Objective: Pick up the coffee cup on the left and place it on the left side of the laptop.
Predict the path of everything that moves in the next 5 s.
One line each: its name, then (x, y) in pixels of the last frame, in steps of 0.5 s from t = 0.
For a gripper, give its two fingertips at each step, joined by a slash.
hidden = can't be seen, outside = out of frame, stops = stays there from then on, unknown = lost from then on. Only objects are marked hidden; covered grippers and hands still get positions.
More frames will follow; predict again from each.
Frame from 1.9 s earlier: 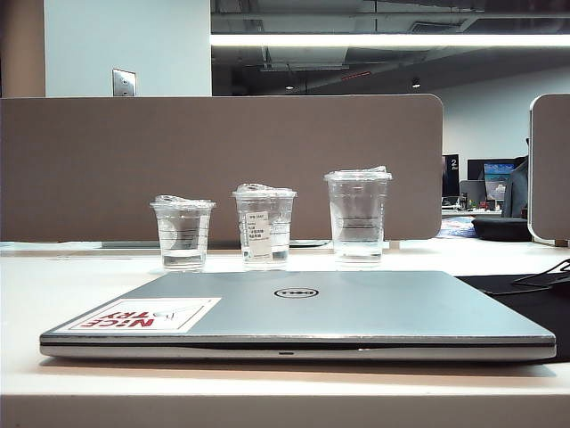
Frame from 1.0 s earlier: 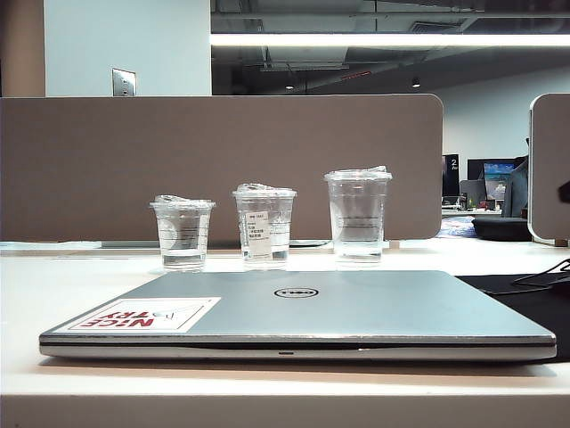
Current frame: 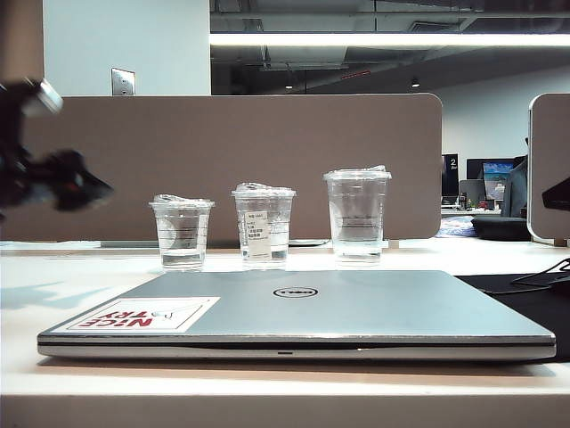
small clear plastic coffee cup: (183, 233) (183, 233) (183, 233) (183, 233) (183, 233) (178, 233) (150, 191) (112, 160) (63, 147) (26, 187) (18, 216)
robot's left gripper: (64, 187)/(106, 189) (118, 260)/(152, 262) (155, 259)/(185, 263) (172, 256)/(203, 261) (178, 255)/(205, 259) (178, 256)/(200, 259) (160, 219)/(178, 218) (121, 187)/(140, 186) (67, 176)/(94, 176) (19, 233)/(53, 229) (13, 269)/(48, 264)

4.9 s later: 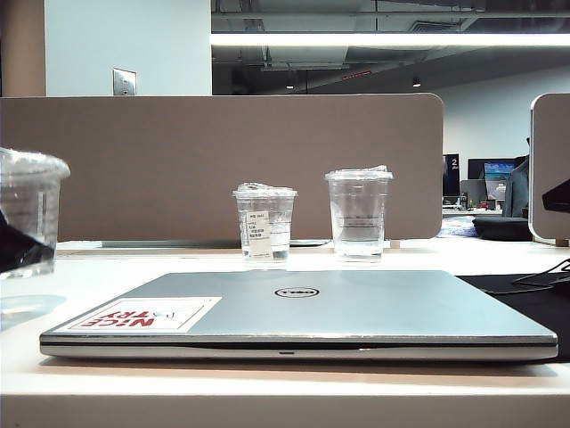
small clear plastic coffee cup: (16, 212) (26, 232) (37, 253) (38, 256) (40, 255) (29, 256) (24, 256) stops
robot's left gripper: (13, 258)/(48, 253) (28, 291)/(61, 285) (32, 296)/(70, 291) (14, 296)/(60, 292) outside/(20, 244) outside outside outside outside outside outside
robot's right gripper: (548, 202)/(548, 202) (549, 196)/(549, 196) (549, 196)/(549, 196) (549, 196)/(549, 196) (549, 196)/(549, 196) (549, 193)/(549, 193) (549, 193)/(549, 193) (553, 165)/(553, 165) (564, 136)/(564, 136) outside outside

